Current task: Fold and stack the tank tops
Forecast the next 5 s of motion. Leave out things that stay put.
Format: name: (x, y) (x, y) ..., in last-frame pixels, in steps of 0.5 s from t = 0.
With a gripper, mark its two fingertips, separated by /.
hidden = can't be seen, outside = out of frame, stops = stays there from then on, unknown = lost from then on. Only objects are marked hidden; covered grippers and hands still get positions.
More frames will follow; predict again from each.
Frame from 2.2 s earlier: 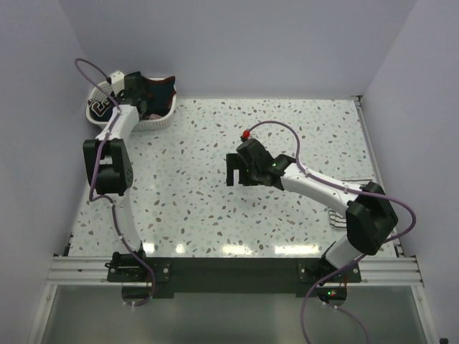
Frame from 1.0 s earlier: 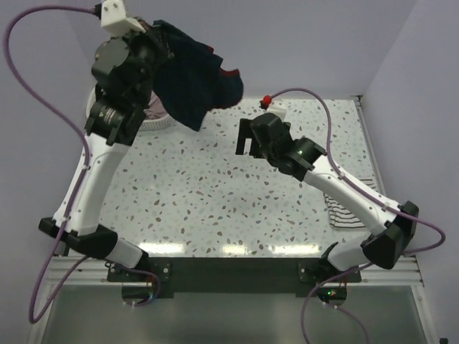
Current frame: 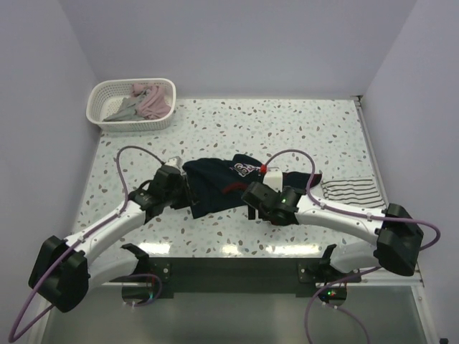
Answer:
navy tank top with red trim: (240, 184) (245, 180) (249, 176) (239, 173) (232, 168) (228, 166) (227, 166) (230, 162) (240, 153) (239, 154) (231, 112)
robot's left gripper: (192, 200)/(197, 199) (188, 218)/(197, 216) (197, 209)/(197, 209) (186, 210)/(186, 210) (180, 203)/(180, 203) (161, 192)/(161, 192) (159, 189)/(159, 189) (163, 178)/(163, 178) (130, 108)/(130, 108) (140, 66)/(140, 66) (177, 5)/(177, 5)
robot's right gripper: (255, 211)/(278, 210) (273, 224)/(282, 224) (273, 166)/(274, 166) (238, 96)/(245, 96) (263, 130)/(285, 131) (278, 187)/(293, 188) (273, 197)/(284, 198) (280, 188)/(280, 188) (362, 101)/(362, 101) (343, 76)/(343, 76) (298, 32)/(298, 32)

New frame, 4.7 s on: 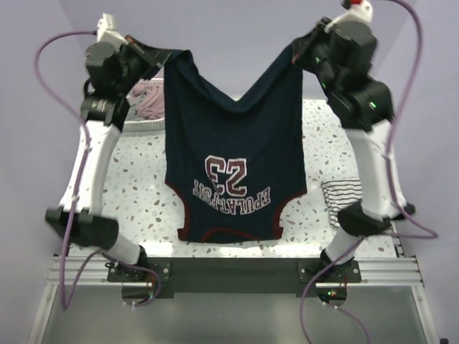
navy tank top with red trim: (235, 158) (236, 87) (248, 95) (256, 168) (256, 172) (256, 173) (255, 174) (255, 174) (255, 174) (256, 175) (258, 177)
robot's left gripper: (168, 50)/(168, 50) outside (179, 96)/(179, 96) (191, 199)/(191, 199) (180, 211)/(187, 207) (179, 175)/(188, 170) (170, 133)/(178, 129) (135, 104)/(143, 98) (142, 112)/(150, 106) (159, 127)/(167, 122) (188, 147)/(194, 144)
robot's right gripper: (298, 40)/(298, 40) (324, 0)/(324, 0) (309, 113)/(309, 113) (309, 222)/(309, 222) (308, 229)/(319, 237) (290, 204)/(303, 213) (193, 207)/(200, 206) (170, 224)/(176, 223) (174, 224)/(181, 223) (188, 233)/(188, 233) (198, 243)/(198, 243)

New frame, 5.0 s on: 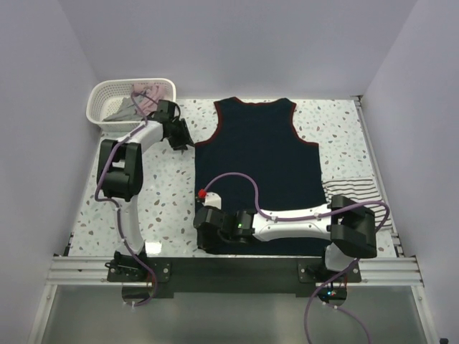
navy tank top with red trim: (258, 177) (258, 177) (254, 177) (234, 174) (239, 174) (245, 174) stops
robot's left gripper: (188, 148)/(194, 145) (193, 147)/(198, 145) (195, 143)/(195, 143) (177, 125)/(177, 125) (203, 126)/(203, 126) (218, 132)/(218, 132) (222, 132)/(222, 132) (224, 135)/(230, 134) (223, 140)/(231, 139) (224, 170)/(230, 168) (236, 201)/(242, 201)
robot's right gripper: (199, 243)/(199, 243) (200, 243)/(200, 243) (197, 242)/(197, 242) (172, 236)/(172, 236) (203, 230)/(203, 230) (218, 237)/(218, 237) (220, 241)/(220, 241) (226, 241)/(228, 241) (243, 220)/(254, 222) (288, 156)/(297, 160) (295, 147)/(302, 150)

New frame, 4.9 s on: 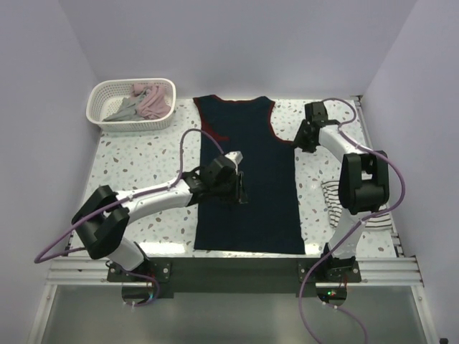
navy tank top with red trim: (248, 176) (248, 176) (237, 174) (237, 174) (237, 174) (237, 174) (237, 174) (239, 175) (240, 174) (237, 173) (233, 171)
robot's left gripper: (240, 199)/(246, 200) (208, 205)/(214, 204) (189, 196)/(194, 193) (196, 179)/(203, 178) (246, 223)/(254, 227) (270, 246)/(280, 253) (274, 250)/(280, 254) (277, 250)/(277, 250) (275, 250)/(275, 250) (248, 239)/(248, 239) (222, 240)/(222, 240)
robot's right gripper: (295, 147)/(302, 150) (292, 154)/(299, 157) (293, 154)/(300, 157) (289, 152)/(296, 155) (288, 149)/(293, 151) (290, 150)/(290, 150) (290, 150)/(290, 150) (290, 150)/(291, 150) (299, 149)/(299, 149) (276, 136)/(276, 136) (253, 139)/(253, 139)

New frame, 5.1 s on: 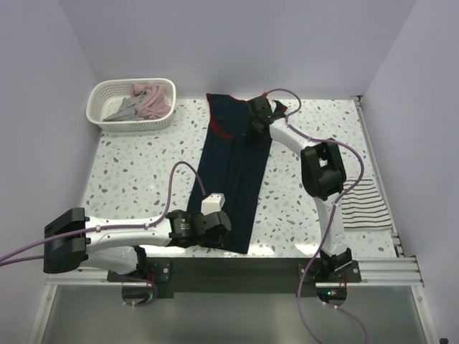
navy tank top with red trim: (232, 171) (231, 171) (231, 171) (231, 171) (231, 169) (236, 164) (245, 159) stops
robot's left gripper: (220, 241)/(220, 241) (217, 243)/(217, 243) (212, 242)/(221, 243) (214, 197)/(221, 197) (212, 174)/(217, 173) (213, 163)/(218, 162) (207, 197)/(216, 196) (210, 226)/(221, 224) (212, 226)/(222, 224) (217, 226)/(221, 225) (216, 225)/(216, 225)
robot's right gripper: (248, 136)/(248, 136) (239, 136)/(239, 136) (232, 134)/(244, 137) (245, 146)/(256, 149) (240, 176)/(249, 178) (251, 154)/(259, 157) (263, 157)/(278, 161) (281, 213)/(296, 217) (279, 226)/(291, 230) (280, 228)/(290, 232) (275, 229)/(286, 231)

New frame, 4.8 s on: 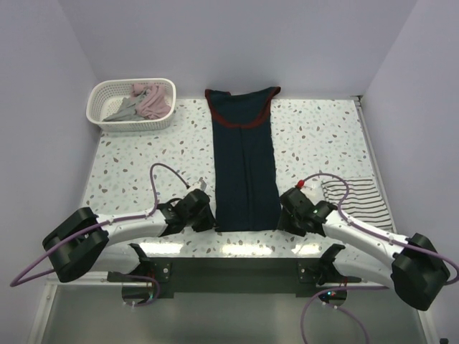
navy tank top with red trim: (245, 159) (244, 160) (243, 162) (242, 167) (242, 167) (242, 163) (242, 153) (242, 149) stops
robot's left gripper: (217, 225)/(217, 225) (214, 226)/(214, 226) (213, 228)/(213, 228) (212, 244)/(212, 244) (211, 241)/(211, 241) (213, 196)/(213, 196) (216, 151)/(216, 151) (208, 145)/(218, 141) (218, 147)/(224, 145) (218, 146)/(226, 143) (230, 145)/(235, 144)
robot's right gripper: (278, 228)/(289, 231) (274, 225)/(286, 228) (276, 227)/(283, 229) (272, 246)/(272, 246) (266, 244)/(266, 244) (261, 201)/(261, 201) (266, 156)/(266, 156) (261, 146)/(273, 149) (248, 159)/(261, 161) (256, 173)/(267, 176) (250, 172)/(263, 174)

